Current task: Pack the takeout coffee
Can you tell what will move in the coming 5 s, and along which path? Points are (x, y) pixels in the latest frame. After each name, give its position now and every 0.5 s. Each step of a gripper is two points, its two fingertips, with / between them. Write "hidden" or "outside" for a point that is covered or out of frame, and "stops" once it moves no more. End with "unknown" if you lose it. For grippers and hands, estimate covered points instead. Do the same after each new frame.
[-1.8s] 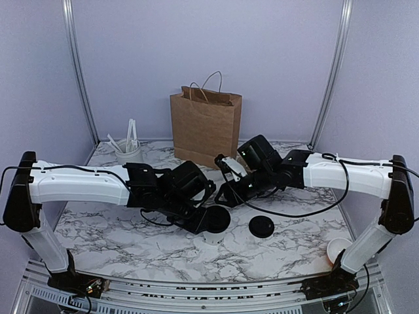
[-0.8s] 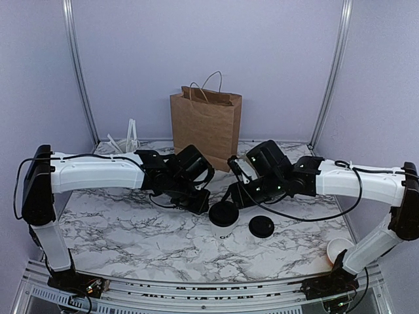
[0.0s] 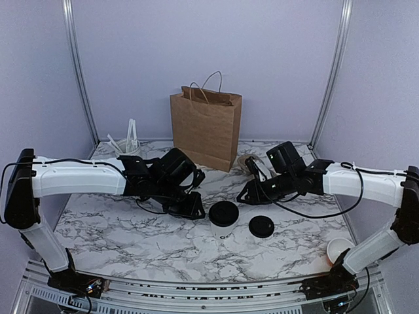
robot's left gripper: (198, 216)/(204, 216) (204, 218)/(209, 219) (206, 217)/(212, 218) (207, 219)/(213, 219) (207, 219)/(213, 220) (207, 220)/(213, 221) (207, 220)/(213, 221) (200, 215)/(206, 216) (202, 210)/(207, 212) (193, 207)/(199, 209) (197, 219)/(204, 221)
robot's right gripper: (238, 199)/(245, 199) (237, 202)/(243, 202) (237, 205)/(243, 205) (235, 206)/(241, 206) (235, 207)/(241, 207) (235, 209)/(241, 209) (234, 209)/(240, 209) (238, 213)/(245, 213) (240, 210)/(247, 210) (238, 214)/(245, 213) (240, 212)/(247, 210)

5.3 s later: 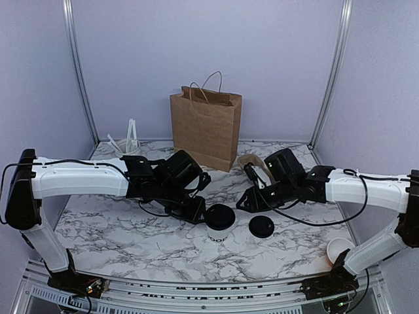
robot's left gripper: (200, 219)/(207, 221) (200, 220)/(207, 222) (201, 221)/(207, 222) (200, 220)/(207, 222) (201, 221)/(207, 222) (198, 215)/(205, 217) (200, 210)/(206, 212) (199, 222)/(205, 223) (201, 222)/(208, 223) (199, 219)/(206, 221) (198, 213)/(204, 215)
robot's right gripper: (237, 206)/(244, 205) (233, 208)/(239, 208) (231, 209)/(237, 209) (231, 211)/(238, 211) (232, 212)/(238, 213) (234, 215)/(242, 216) (236, 208)/(243, 209) (237, 207)/(244, 208) (234, 209)/(240, 210) (232, 217)/(239, 217) (230, 223)/(236, 223)

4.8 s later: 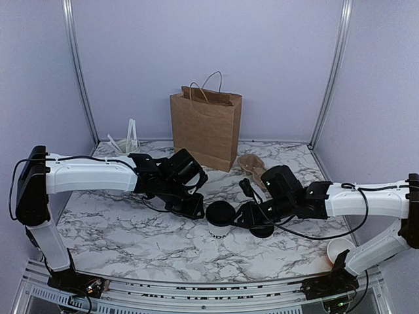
robot's left gripper: (197, 215)/(203, 217) (196, 211)/(203, 213) (201, 219)/(208, 220) (201, 220)/(208, 222) (200, 220)/(207, 222) (197, 215)/(203, 216) (198, 206)/(204, 208) (200, 205)/(206, 206) (197, 202)/(204, 204) (192, 212)/(199, 213) (193, 214)/(199, 215)
robot's right gripper: (230, 223)/(237, 223) (238, 211)/(244, 212) (230, 194)/(236, 192) (222, 202)/(229, 200) (222, 210)/(229, 209) (223, 216)/(230, 215) (219, 217)/(226, 216) (216, 226)/(224, 225) (217, 226)/(224, 225) (224, 218)/(231, 217) (233, 211)/(239, 212)

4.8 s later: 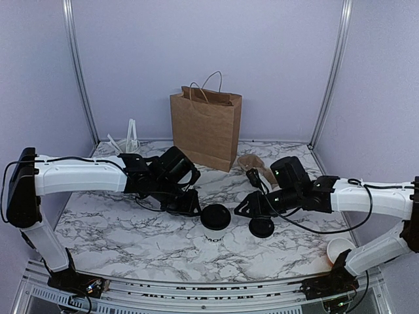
robot's right gripper: (235, 212)/(241, 212) (231, 211)/(237, 212) (230, 212)/(236, 213) (230, 213)/(235, 214) (229, 215)/(234, 216) (229, 219)/(233, 219) (228, 219)/(232, 219) (227, 216)/(232, 216) (225, 213)/(230, 213) stops

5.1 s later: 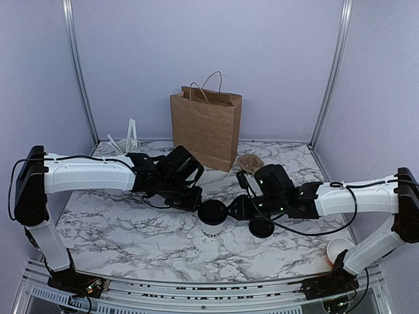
white paper coffee cup: (211, 223) (213, 227) (215, 233) (217, 235) stops
black cup lid: (212, 212) (213, 217) (215, 223) (217, 225) stops
robot's left gripper: (197, 207)/(202, 208) (195, 209)/(200, 211) (199, 211)/(204, 212) (200, 208)/(206, 210) (200, 208)/(206, 209) (192, 215)/(198, 217) (192, 226)/(198, 226) (195, 225)/(202, 225) (197, 227)/(204, 227) stops
robot's right gripper: (225, 212)/(230, 212) (223, 210)/(228, 210) (222, 210)/(227, 210) (223, 210)/(228, 210) (229, 208)/(235, 208) (236, 205)/(242, 205) (235, 218)/(241, 218) (233, 221)/(238, 220) (230, 221)/(236, 221) (229, 223)/(234, 223) (229, 225)/(234, 225)

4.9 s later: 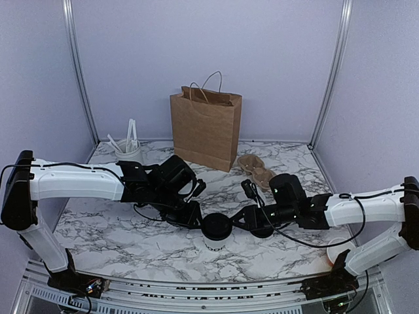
robot's left gripper: (198, 227)/(203, 228) (198, 229)/(203, 230) (196, 223)/(201, 224) (196, 220)/(202, 222) (195, 219)/(201, 220) (195, 212)/(201, 214) (190, 196)/(197, 198) (174, 177)/(182, 178) (163, 175)/(172, 174) (159, 172)/(168, 171) (154, 171)/(162, 170)
robot's right gripper: (229, 225)/(234, 225) (228, 225)/(232, 225) (228, 223)/(232, 223) (229, 223)/(234, 222) (230, 221)/(236, 220) (232, 214)/(238, 214) (232, 204)/(239, 203) (229, 189)/(238, 188) (227, 161)/(245, 160) (229, 128)/(247, 125) (208, 100)/(223, 91)

